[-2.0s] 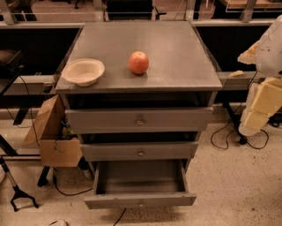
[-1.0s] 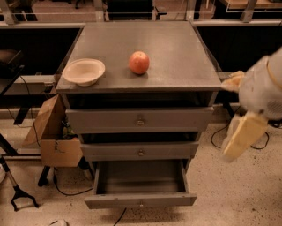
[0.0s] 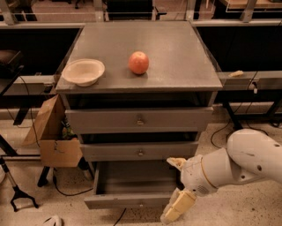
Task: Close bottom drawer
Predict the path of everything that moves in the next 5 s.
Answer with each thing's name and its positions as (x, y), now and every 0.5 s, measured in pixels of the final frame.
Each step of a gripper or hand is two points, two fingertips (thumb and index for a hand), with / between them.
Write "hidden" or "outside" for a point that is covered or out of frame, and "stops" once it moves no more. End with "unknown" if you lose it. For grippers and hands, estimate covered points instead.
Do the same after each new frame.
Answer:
robot gripper with yellow fingers: (167, 160)/(163, 222) (175, 161)/(171, 217) (184, 162)/(179, 213) (192, 165)/(188, 210) (192, 173)/(193, 212) (189, 179)/(193, 216) (186, 182)/(191, 219) (187, 192)/(192, 223) (185, 201)/(187, 218) (184, 203)/(186, 213) (182, 205)/(184, 209)

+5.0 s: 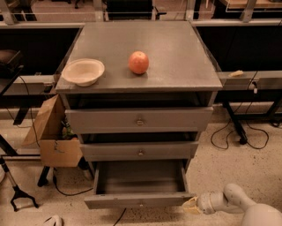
grey bottom drawer: (140, 185) (140, 185) (140, 184) (140, 183) (140, 182) (140, 180) (140, 179) (140, 178) (140, 177) (140, 175) (140, 174)
robot gripper with yellow fingers: (182, 205)/(184, 209) (181, 205)/(183, 208) (180, 203)/(180, 210) (178, 201)/(177, 211) (178, 199)/(176, 213) (179, 196)/(177, 215) (179, 194)/(178, 216) (173, 194)/(171, 203) (167, 192)/(168, 195) (165, 189)/(167, 192) (164, 186)/(164, 191)

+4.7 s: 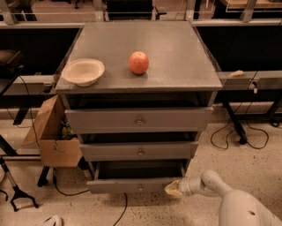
grey bottom drawer: (140, 175) (140, 174) (140, 173) (140, 173) (140, 173) (140, 172) (140, 171) (140, 170) stops
robot gripper with yellow fingers: (165, 188)/(167, 192) (164, 185)/(163, 191) (165, 184)/(163, 195) (166, 183)/(165, 203) (167, 182)/(164, 202) (161, 183)/(161, 190) (159, 182)/(160, 185) (158, 180)/(159, 183) (158, 177)/(159, 181) (161, 175)/(160, 181) (164, 173)/(161, 181)
human hand: outside outside outside outside outside (5, 131)/(9, 144) (8, 130)/(11, 143) (10, 132)/(12, 145) (8, 141)/(7, 155) outside outside

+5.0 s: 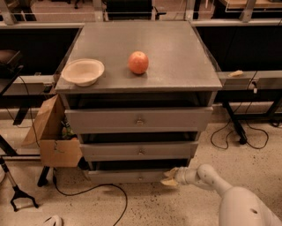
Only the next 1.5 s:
robot gripper with yellow fingers: (164, 173)/(161, 181) (168, 172)/(164, 188) (173, 170)/(167, 194) (176, 169)/(169, 199)

